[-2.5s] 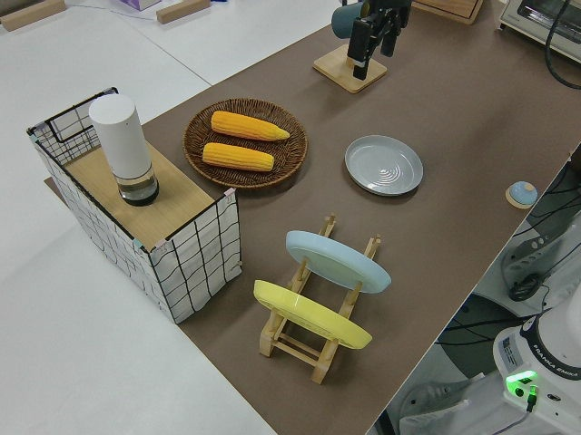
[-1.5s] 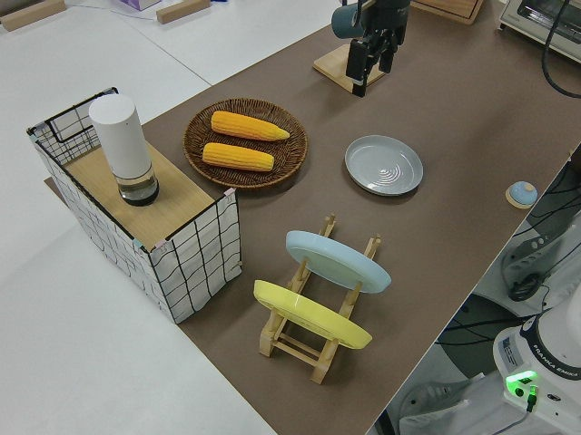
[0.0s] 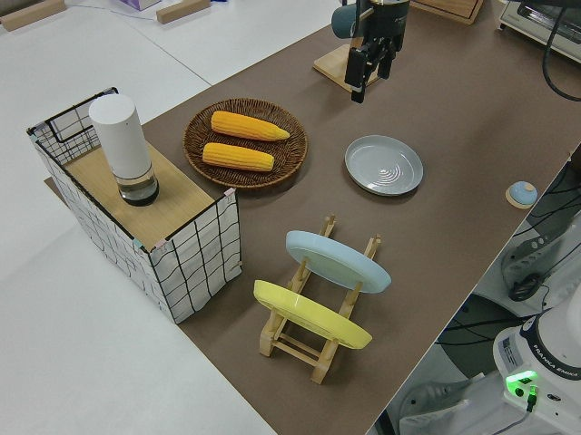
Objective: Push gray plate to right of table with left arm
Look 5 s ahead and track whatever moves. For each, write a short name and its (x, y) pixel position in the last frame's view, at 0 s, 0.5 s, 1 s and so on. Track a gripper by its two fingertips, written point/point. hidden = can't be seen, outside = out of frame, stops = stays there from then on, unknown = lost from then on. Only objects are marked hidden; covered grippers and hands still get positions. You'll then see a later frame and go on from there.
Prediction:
gray plate: (384, 165) (384, 165) (384, 165) (384, 165) (384, 165) (384, 165) (384, 165) (384, 164) (384, 163) (385, 161) (390, 154)
robot's left gripper: (380, 79)/(357, 101) (376, 88)/(353, 111) (370, 109)/(348, 132) (369, 130)/(348, 152) (368, 150)/(349, 173) (373, 164)/(354, 188) (375, 169)/(358, 190) (372, 171)/(358, 189) (370, 176)/(360, 190) (365, 183)/(365, 183) (365, 182)/(365, 183)

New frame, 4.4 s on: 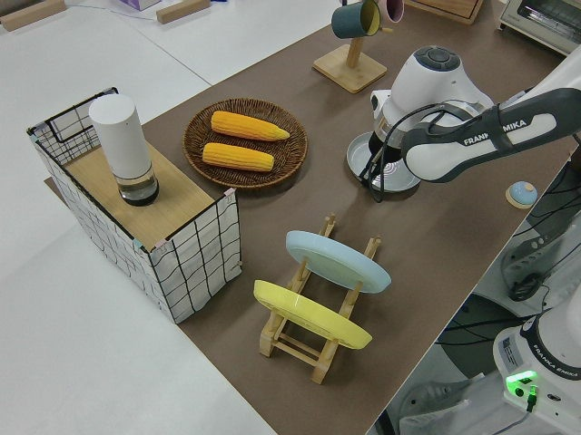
gray plate: (384, 162) (389, 156) (395, 149) (400, 143) (414, 135) (428, 128) (441, 119) (452, 111) (460, 105) (468, 99) (473, 94)
robot's left gripper: (366, 183)/(364, 186) (365, 182)/(365, 183) (372, 177)/(372, 178) (389, 166)/(389, 167) (406, 158)/(406, 159) (422, 151)/(422, 152) (440, 141)/(440, 142) (455, 131)/(455, 131) (463, 125)/(464, 125) (474, 118)/(474, 119) (481, 115)/(481, 115)

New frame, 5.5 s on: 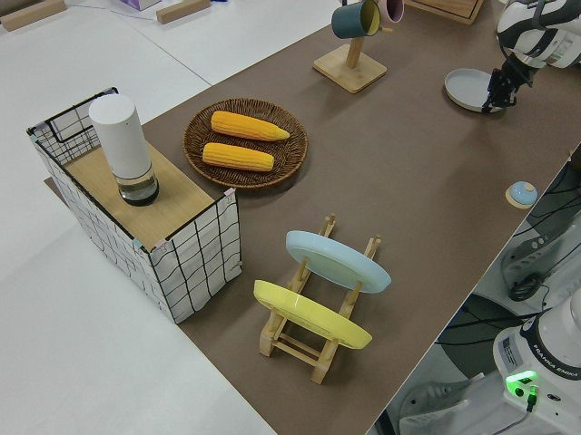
robot's left gripper: (483, 111)/(483, 111) (478, 103)/(483, 117) (470, 89)/(478, 111) (455, 77)/(460, 98) (437, 64)/(438, 84) (426, 62)/(417, 79) (406, 68)/(387, 85) (390, 68)/(367, 88) (390, 61)/(364, 80) (393, 61)/(366, 80) (395, 59)/(368, 79)

